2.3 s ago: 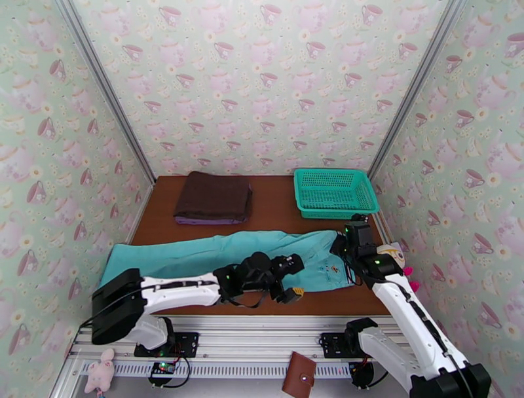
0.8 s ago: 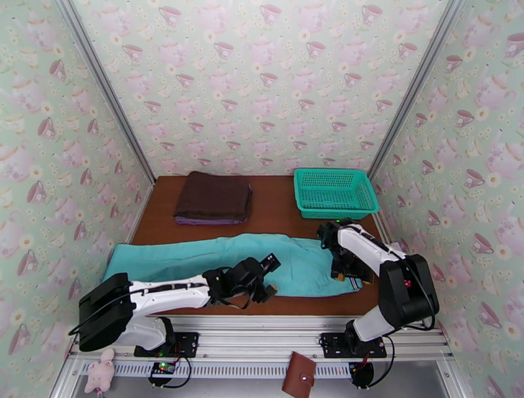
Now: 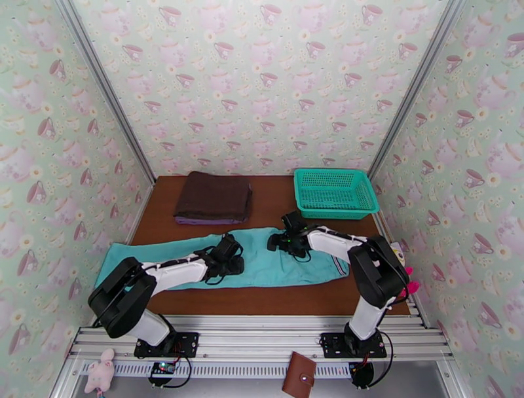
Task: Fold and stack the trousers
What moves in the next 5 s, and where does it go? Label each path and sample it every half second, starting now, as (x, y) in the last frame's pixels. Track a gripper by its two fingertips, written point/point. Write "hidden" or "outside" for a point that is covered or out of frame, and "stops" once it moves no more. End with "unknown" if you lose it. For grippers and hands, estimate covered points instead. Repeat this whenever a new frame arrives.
turquoise trousers: (229, 261) (233, 259) (236, 257) (239, 256) (249, 261) (250, 261) (250, 262) stops
left gripper: (243, 272)/(243, 264) (241, 270)/(241, 262) (239, 269)/(239, 261) (237, 267)/(237, 260) (254, 277)/(255, 268) (224, 277)/(227, 269) (218, 286)/(221, 278) (209, 282)/(214, 273) (196, 287)/(204, 279) (193, 286)/(201, 278) (188, 285)/(197, 277)
right gripper: (268, 250)/(269, 242) (266, 250)/(267, 242) (264, 251)/(266, 243) (263, 251)/(264, 243) (264, 251)/(264, 242) (255, 260)/(253, 251) (241, 293)/(236, 285) (242, 293)/(236, 284) (241, 293)/(234, 284) (241, 296)/(234, 286) (238, 304)/(229, 294)

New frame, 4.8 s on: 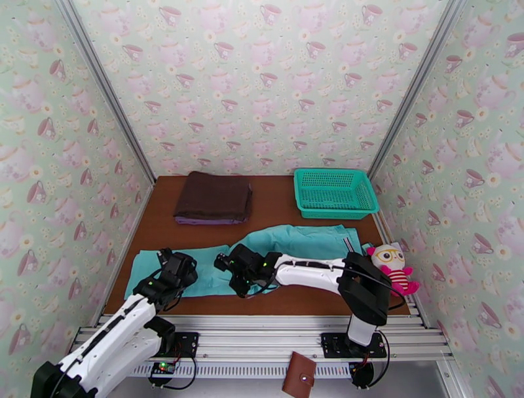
turquoise trousers: (246, 263) (246, 263) (254, 259) (261, 255) (265, 253) (267, 253) (267, 253) (267, 253) (265, 255) (260, 257) (257, 257)
left gripper: (188, 286)/(196, 278) (187, 283)/(197, 274) (177, 276)/(188, 266) (167, 268)/(179, 258) (163, 255)/(178, 244) (164, 248)/(179, 238) (167, 246)/(179, 238) (169, 245)/(179, 239) (164, 250)/(173, 242) (156, 258)/(165, 249) (147, 259)/(156, 249)
right gripper: (240, 297)/(231, 287) (234, 314)/(225, 306) (240, 290)/(234, 281) (247, 266)/(243, 256) (255, 262)/(251, 252) (258, 263)/(254, 253) (258, 264)/(254, 254) (258, 265)/(254, 255) (258, 266)/(254, 256) (258, 267)/(254, 256) (284, 252)/(282, 242)

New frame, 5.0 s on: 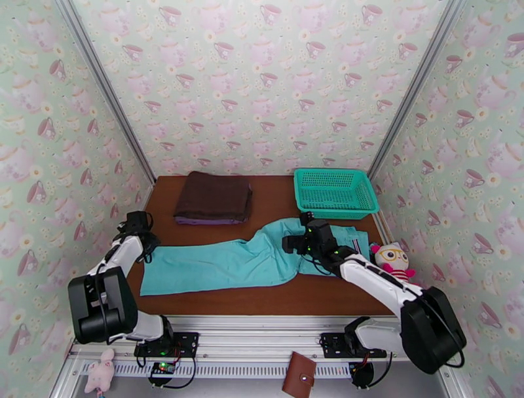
left gripper: (147, 259)/(156, 249) (145, 259)/(154, 249) (136, 264)/(144, 254) (127, 265)/(136, 255) (149, 265)/(162, 255) (183, 268)/(197, 258) (200, 270)/(212, 261) (172, 266)/(185, 254) (167, 269)/(182, 256) (162, 271)/(178, 258) (151, 266)/(166, 254)
right gripper: (284, 252)/(282, 242) (291, 245)/(293, 235) (294, 241)/(296, 233) (294, 241)/(296, 233) (292, 242)/(294, 233) (273, 243)/(274, 233) (235, 244)/(234, 234) (229, 245)/(229, 236) (240, 243)/(240, 234) (251, 240)/(251, 232) (262, 240)/(262, 231)

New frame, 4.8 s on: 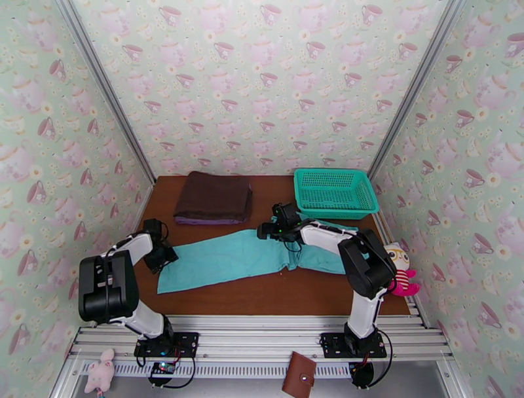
turquoise trousers: (264, 254) (246, 253) (229, 253) (222, 261) (235, 260) (243, 258) stops
left gripper: (159, 273)/(176, 259) (139, 256)/(151, 246) (119, 239)/(125, 233) (129, 239)/(137, 235) (177, 245)/(186, 241) (218, 249)/(225, 245) (235, 249)/(240, 243) (236, 262)/(238, 253) (235, 268)/(237, 260) (235, 264)/(239, 258) (236, 260)/(242, 256)
right gripper: (258, 238)/(258, 230) (267, 243)/(268, 233) (276, 247)/(278, 237) (270, 261)/(269, 250) (274, 256)/(273, 245) (278, 256)/(278, 245) (278, 256)/(278, 245) (278, 257)/(277, 246) stops

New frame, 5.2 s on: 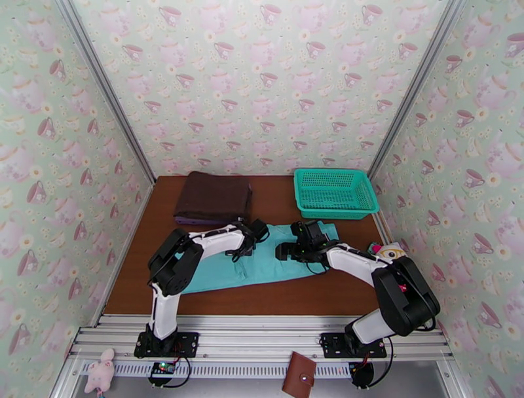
left gripper: (237, 258)/(243, 255) (234, 251)/(241, 247) (238, 248)/(245, 245) (220, 250)/(229, 244) (195, 252)/(207, 242) (171, 254)/(185, 241) (168, 277)/(186, 254) (166, 285)/(186, 259) (164, 262)/(180, 249) (159, 270)/(179, 257) (157, 260)/(175, 248)
right gripper: (277, 260)/(276, 249) (277, 260)/(276, 249) (276, 260)/(275, 249) (275, 259)/(275, 249) (275, 259)/(275, 248) (274, 259)/(274, 248) (274, 259)/(274, 248) (274, 258)/(274, 248) (278, 255)/(278, 245) (285, 252)/(287, 241) (289, 250)/(291, 240)

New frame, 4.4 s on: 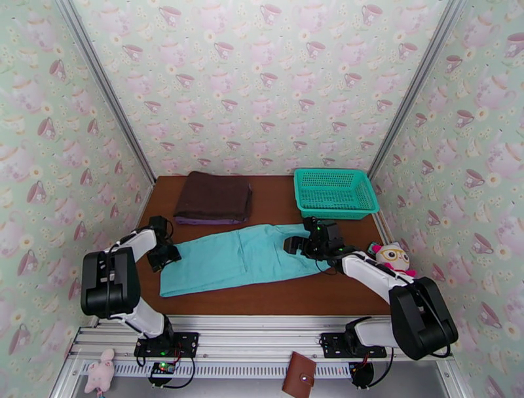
turquoise trousers: (243, 258) (242, 255) (241, 252) (228, 251) (197, 255) (197, 256) (203, 255) (208, 254) stops
left gripper: (159, 272)/(179, 259) (158, 262)/(176, 250) (157, 253)/(173, 241) (148, 242)/(162, 232) (143, 233)/(154, 226) (173, 234)/(185, 227) (204, 237)/(214, 230) (228, 238)/(236, 232) (246, 242)/(251, 236) (254, 251)/(256, 243) (262, 259)/(262, 250)
right gripper: (284, 252)/(286, 242) (288, 251)/(290, 240) (292, 249)/(294, 239) (295, 247)/(298, 236) (283, 248)/(285, 238) (263, 254)/(264, 243) (255, 256)/(255, 245) (253, 255)/(253, 244) (254, 249)/(254, 239) (257, 236)/(258, 227) (257, 226)/(259, 217)

